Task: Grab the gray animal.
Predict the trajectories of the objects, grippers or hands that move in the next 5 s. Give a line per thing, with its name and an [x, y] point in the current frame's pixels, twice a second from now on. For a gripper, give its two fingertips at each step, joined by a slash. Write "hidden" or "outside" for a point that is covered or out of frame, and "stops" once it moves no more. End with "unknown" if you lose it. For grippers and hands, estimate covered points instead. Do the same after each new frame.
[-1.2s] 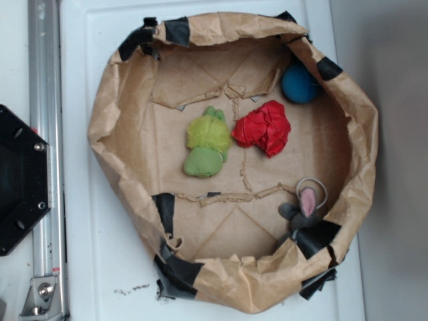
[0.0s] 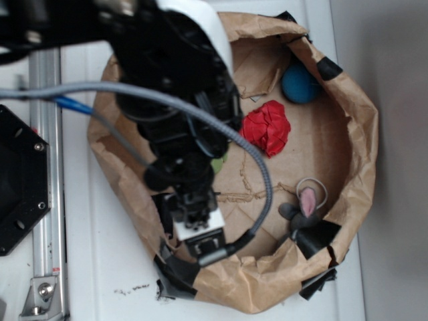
gray plush animal: [302, 224] [302, 224] [304, 233] [308, 240] [308, 240] [282, 225] [244, 204] [265, 184] [269, 176] [269, 178] [264, 175]
blue ball: [301, 83] [301, 83] hidden hidden [296, 87] [296, 87] [298, 88] [296, 89] [296, 90] [297, 88] [303, 80]
red crumpled paper: [263, 128] hidden hidden hidden hidden hidden hidden hidden [263, 128] [267, 124] [278, 110]
robot's right gripper: [176, 163]/[197, 234] [226, 173]/[257, 227] [259, 190]/[292, 243] [295, 218]/[319, 279] [304, 229]/[315, 275] [271, 237]/[275, 266] [243, 190]/[250, 219] [235, 177]/[266, 236] [225, 173]/[272, 216] [240, 159]/[289, 198] [256, 175]/[289, 215]

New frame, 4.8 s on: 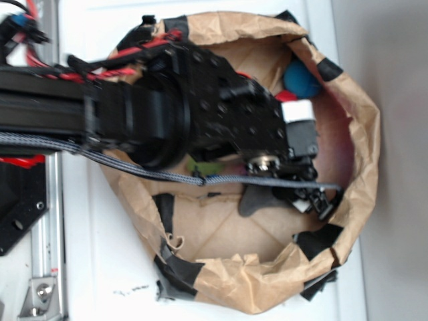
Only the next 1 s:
gray plush animal: [269, 179] [256, 170] [244, 160]
robot's right gripper: [257, 166]/[300, 206] [251, 181]/[264, 222] [269, 143]/[278, 186]

